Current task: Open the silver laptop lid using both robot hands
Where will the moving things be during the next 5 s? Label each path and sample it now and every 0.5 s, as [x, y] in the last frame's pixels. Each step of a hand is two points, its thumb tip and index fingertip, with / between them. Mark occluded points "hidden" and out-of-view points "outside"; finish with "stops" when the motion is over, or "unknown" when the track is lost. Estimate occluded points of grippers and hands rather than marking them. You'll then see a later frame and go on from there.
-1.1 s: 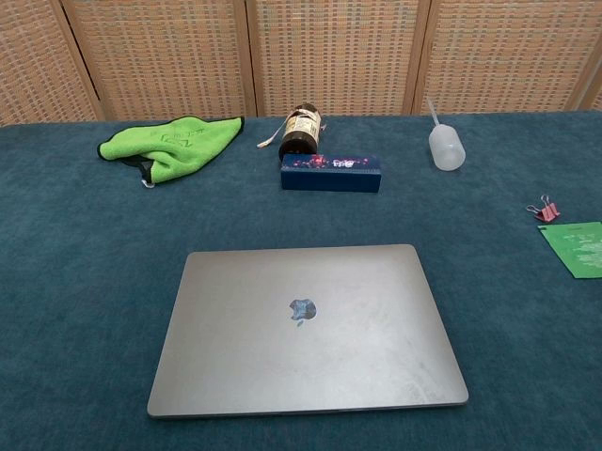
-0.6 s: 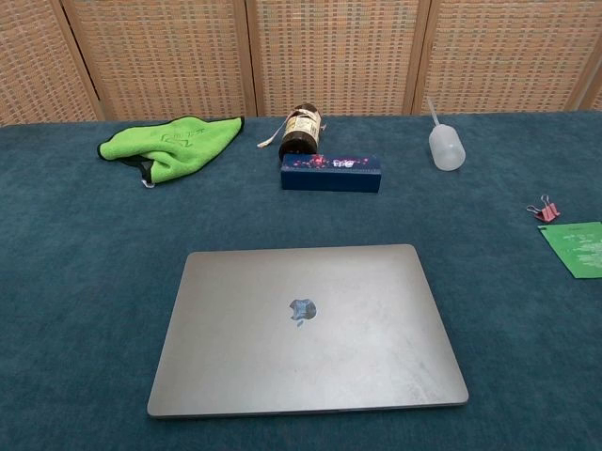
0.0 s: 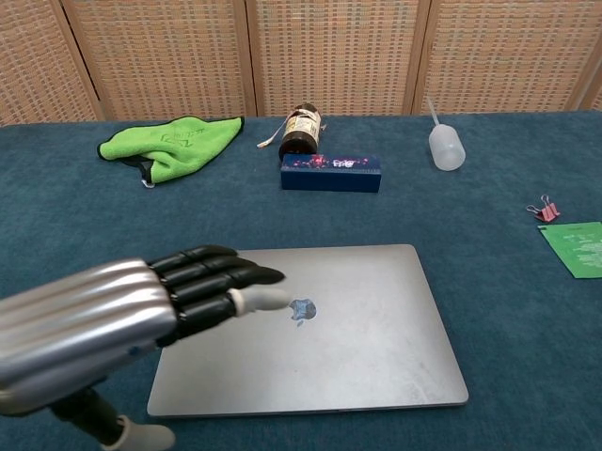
silver laptop: [306, 332] [306, 332] [305, 329] [310, 312] [309, 288] [308, 269] [304, 265] [301, 264] [298, 263] [298, 263] [299, 252]
left robot hand: [170, 438]/[287, 299] [285, 429]/[404, 323] [303, 420]/[412, 313] [324, 376]/[405, 307] [318, 330]/[393, 266] [308, 279]/[375, 210] [302, 265]/[366, 196] [294, 253]/[356, 186] [287, 251]/[347, 184] [288, 249]/[348, 183] [277, 209]/[334, 141]
right robot hand: outside outside outside outside outside outside [565, 322]/[481, 318] [475, 315]/[413, 313] [444, 316]/[385, 303] [435, 326]/[380, 315] [436, 325]/[381, 315]

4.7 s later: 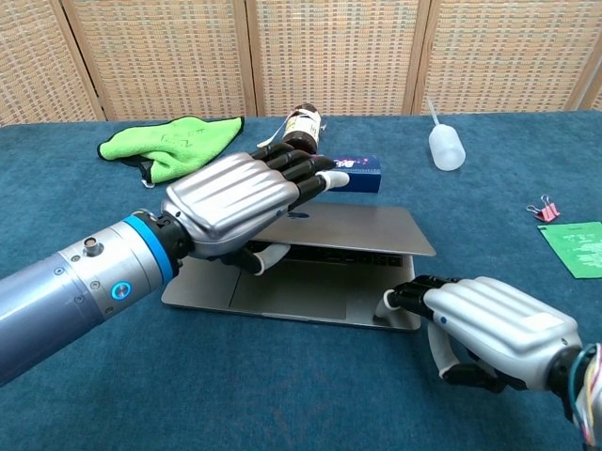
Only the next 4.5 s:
silver laptop: [298, 263] [300, 244] [301, 226] [301, 210] [301, 202] [301, 197] stops
left robot hand: [287, 244]/[346, 179] [270, 186]/[325, 117] [255, 147]/[311, 64] [242, 121]/[295, 30] [240, 106]/[289, 19] [234, 94]/[279, 8] [237, 94]/[279, 9] [233, 86]/[272, 3] [222, 75]/[256, 0] [145, 38]/[175, 0]
right robot hand: [434, 324]/[379, 314] [437, 326]/[382, 315] [437, 326]/[383, 316] [436, 325]/[382, 316] [434, 322]/[380, 313] [439, 317]/[387, 307] [442, 314]/[390, 305] [448, 313]/[394, 304] [452, 299]/[397, 289] [488, 219]/[418, 200]

